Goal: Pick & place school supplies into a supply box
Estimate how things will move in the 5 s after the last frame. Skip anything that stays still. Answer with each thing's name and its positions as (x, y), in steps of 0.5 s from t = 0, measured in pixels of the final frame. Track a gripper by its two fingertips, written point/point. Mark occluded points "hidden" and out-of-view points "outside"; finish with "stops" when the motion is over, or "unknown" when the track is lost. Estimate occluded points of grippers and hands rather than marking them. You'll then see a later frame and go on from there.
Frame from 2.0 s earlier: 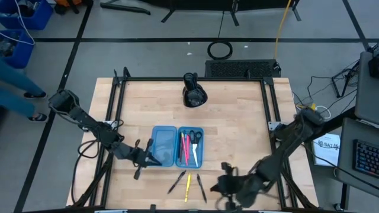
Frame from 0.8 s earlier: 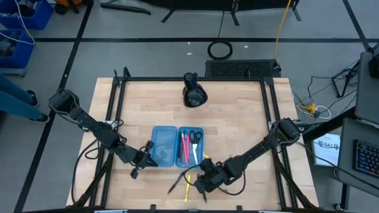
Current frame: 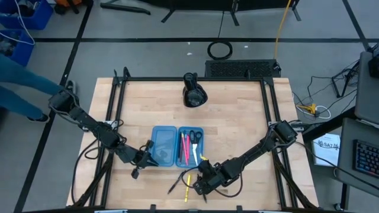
black pen: (201, 188) (201, 188) (201, 188) (207, 189) hidden hidden hidden hidden (233, 170) stops
robot's right gripper: (197, 182)/(201, 179) (207, 181)/(212, 178) (214, 180)/(217, 178) (217, 179)/(219, 176) (232, 166)/(233, 163) (235, 164)/(236, 161) (227, 180)/(227, 179) (225, 181)/(225, 181) (228, 163)/(232, 159) (227, 168)/(233, 163) (233, 164)/(236, 161)

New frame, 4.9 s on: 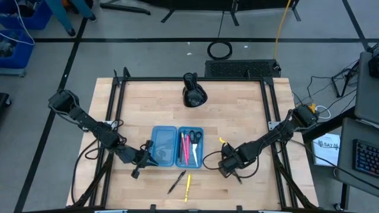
black pen: (233, 172) (234, 171) (230, 170) (220, 169) (210, 167) (200, 154) (191, 144) stops
robot's left gripper: (159, 165)/(158, 166) (159, 165)/(158, 166) (159, 165)/(158, 167) (159, 165)/(158, 167) (159, 165)/(158, 167) (159, 165)/(158, 167) (158, 165)/(158, 167) (159, 166)/(159, 167) (161, 167)/(161, 168) (170, 181)/(170, 181) (177, 186)/(179, 189)
robot's right gripper: (232, 165)/(236, 161) (235, 163)/(236, 161) (233, 163)/(235, 161) (224, 164)/(225, 163) (205, 164)/(206, 163) (195, 136)/(195, 136) (191, 139)/(191, 139) (192, 145)/(192, 145) (203, 150)/(203, 150) (214, 160)/(214, 160) (230, 159)/(230, 159)

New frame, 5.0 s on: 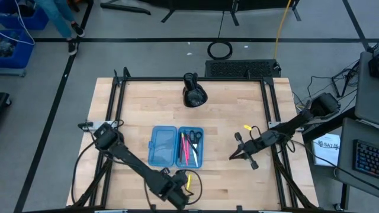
black pen: hidden hidden (176, 182) (177, 182) (178, 183) (178, 184) hidden hidden hidden (188, 150) hidden
robot's left gripper: (177, 186)/(179, 189) (175, 180)/(181, 189) (171, 182)/(175, 188) (171, 183)/(172, 184) (173, 184)/(174, 185) (173, 186)/(174, 188) (181, 175)/(182, 177) (189, 154)/(191, 155) (188, 151)/(190, 151) (188, 152)/(190, 153) (186, 151)/(194, 155)

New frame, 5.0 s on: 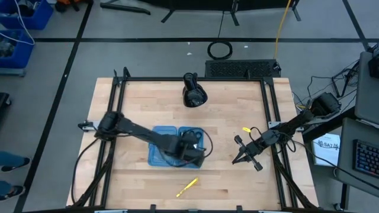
yellow pen: (187, 187) (187, 187) (187, 187) (187, 187) (187, 187) (186, 187) (185, 187) (187, 184) (186, 174) (183, 161) (181, 147)
robot's left gripper: (186, 151)/(194, 155) (186, 181)/(189, 187) (184, 184)/(186, 190) (190, 184)/(192, 190) (188, 184)/(190, 191) (183, 184)/(186, 189) (181, 185)/(182, 186) (187, 182)/(188, 183) (196, 177)/(196, 177) (184, 146)/(184, 146) (182, 146)/(183, 146)

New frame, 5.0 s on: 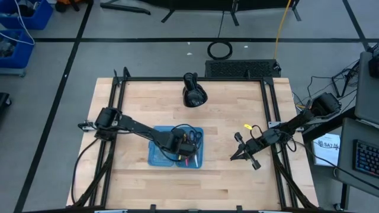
robot's left gripper: (182, 146)/(183, 146) (183, 147)/(188, 148) (190, 146)/(196, 149) (189, 186)/(189, 187) (187, 185)/(187, 185) (190, 152)/(190, 152) (193, 118)/(193, 118) (157, 124)/(157, 124) (152, 135)/(152, 135) stops
robot's right gripper: (231, 159)/(231, 159) (232, 161)/(232, 161) (232, 161)/(232, 161) (231, 161)/(231, 161) (230, 163)/(230, 163) (229, 150)/(229, 150) (238, 144)/(238, 144) (240, 146)/(240, 146) (237, 135)/(237, 135) (239, 126)/(239, 126) (238, 130)/(238, 130)

